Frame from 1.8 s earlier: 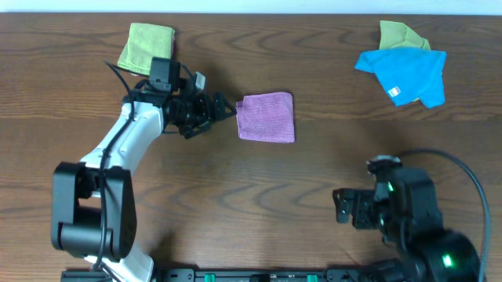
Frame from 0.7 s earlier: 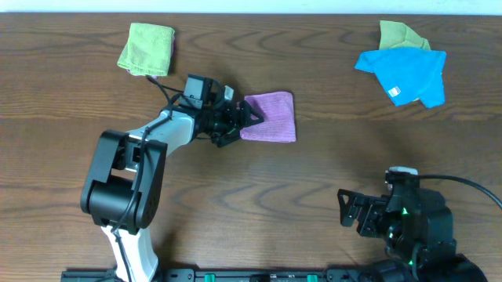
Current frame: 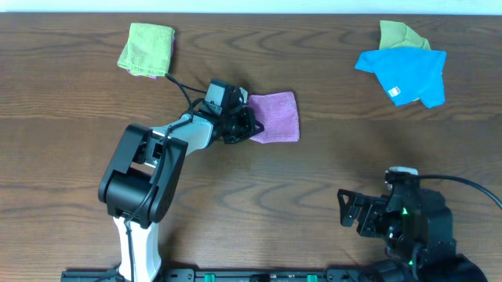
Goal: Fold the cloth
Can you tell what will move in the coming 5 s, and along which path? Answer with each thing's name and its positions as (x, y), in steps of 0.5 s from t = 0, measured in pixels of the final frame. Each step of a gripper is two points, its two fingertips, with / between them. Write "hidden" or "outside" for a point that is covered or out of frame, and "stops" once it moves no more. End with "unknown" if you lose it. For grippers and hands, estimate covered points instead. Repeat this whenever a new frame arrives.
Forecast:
purple folded cloth: (274, 118) (206, 61) (158, 13) (155, 13) (149, 23) (148, 31) (148, 39) stops
robot's left gripper: (262, 129)/(263, 129) (203, 54)/(203, 54) (150, 11)/(150, 10) (152, 8)/(153, 8) (148, 18)/(149, 17) (148, 38)/(148, 37) (142, 59)/(151, 52) (132, 69)/(160, 52) (123, 68)/(155, 52) (118, 73)/(155, 61) (104, 98)/(146, 87)

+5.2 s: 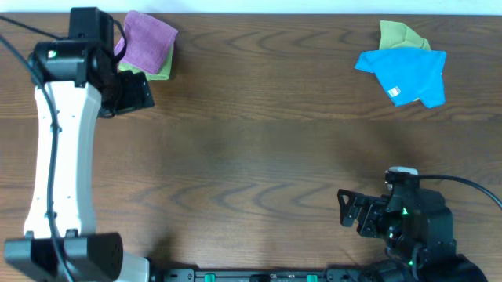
robot's left gripper: (99, 112)/(143, 101) (98, 159)/(143, 146) (113, 176)/(154, 165) (121, 196)/(161, 191) (124, 204)/(163, 201) stops
robot's right gripper: (340, 192)/(379, 198) (340, 192)/(379, 198) (340, 193)/(378, 198) (340, 193)/(378, 199) (340, 193)/(378, 198) (340, 193)/(378, 198) (340, 193)/(378, 198) (340, 197)/(379, 203) (354, 190)/(395, 193) (354, 202)/(395, 202) (352, 202)/(392, 201)

